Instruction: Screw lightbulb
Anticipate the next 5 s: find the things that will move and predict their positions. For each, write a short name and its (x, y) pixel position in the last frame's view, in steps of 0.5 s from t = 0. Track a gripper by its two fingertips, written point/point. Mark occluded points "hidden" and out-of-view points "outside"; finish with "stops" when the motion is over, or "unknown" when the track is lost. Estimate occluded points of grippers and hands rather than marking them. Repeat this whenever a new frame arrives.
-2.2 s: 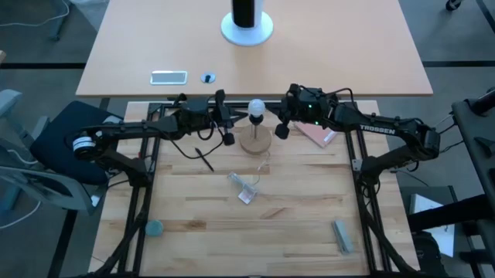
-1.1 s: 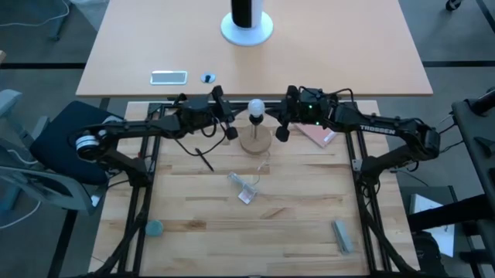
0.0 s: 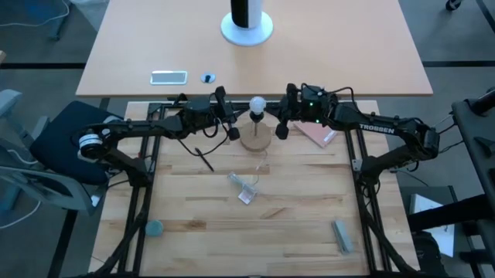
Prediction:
robot's right gripper: (264, 110)/(264, 110) (266, 110)/(266, 109) (266, 101)/(266, 101) (265, 105)/(265, 105) (265, 108)/(265, 108) (267, 109)/(267, 108) (269, 99)/(269, 98) (266, 105)/(266, 104) (264, 110)/(264, 109) (268, 103)/(268, 103) (264, 106)/(264, 106)

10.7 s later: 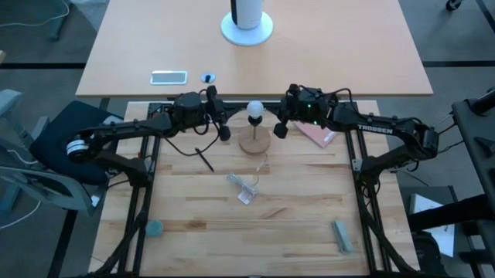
bundled lamp cord with tag: (244, 187) (244, 187) (244, 187) (244, 187) (244, 187) (241, 188) (237, 189) (226, 189) (220, 188) stops
robot's left gripper: (241, 108)/(241, 108) (248, 111)/(248, 111) (247, 108)/(247, 108) (244, 113)/(244, 113) (247, 111)/(247, 111) (245, 109)/(245, 109) (246, 111)/(246, 111) (245, 108)/(245, 108) (243, 98)/(243, 98) (247, 101)/(247, 101) (249, 106)/(249, 106)
robot's right gripper: (266, 108)/(267, 107) (265, 108)/(265, 108) (263, 113)/(263, 113) (266, 109)/(266, 108) (263, 110)/(263, 109) (263, 115)/(263, 114) (264, 107)/(264, 107) (262, 113)/(262, 113) (262, 118)/(262, 117) (260, 115)/(260, 114) (261, 113)/(261, 113)

